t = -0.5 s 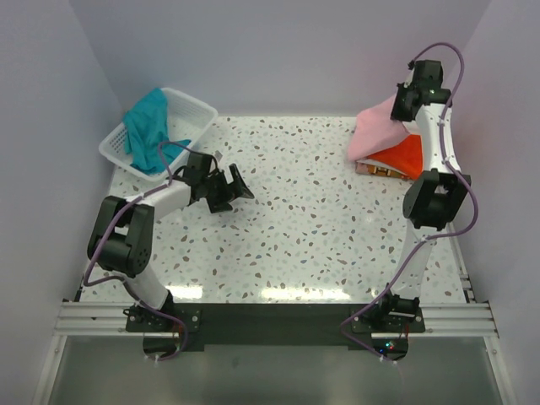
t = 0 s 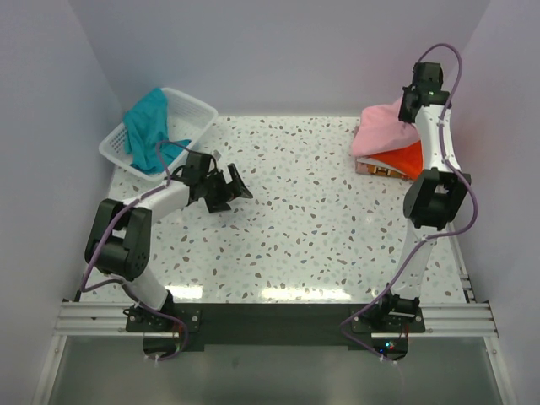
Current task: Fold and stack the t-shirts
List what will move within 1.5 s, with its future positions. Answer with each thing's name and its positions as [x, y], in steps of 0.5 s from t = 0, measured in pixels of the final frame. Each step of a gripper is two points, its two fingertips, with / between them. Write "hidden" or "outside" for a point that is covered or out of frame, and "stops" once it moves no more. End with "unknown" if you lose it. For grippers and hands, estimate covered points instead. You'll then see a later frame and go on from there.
pink folded t-shirt: [385, 129] [387, 137] [387, 137] [394, 138]
robot's left gripper: [231, 207]/[251, 196] [228, 208]/[249, 196] [225, 198]/[248, 189] [205, 192]/[230, 182]
robot's right gripper: [408, 120]/[409, 120] [402, 131]/[425, 134] [403, 138]/[433, 145] [326, 180]/[354, 179]

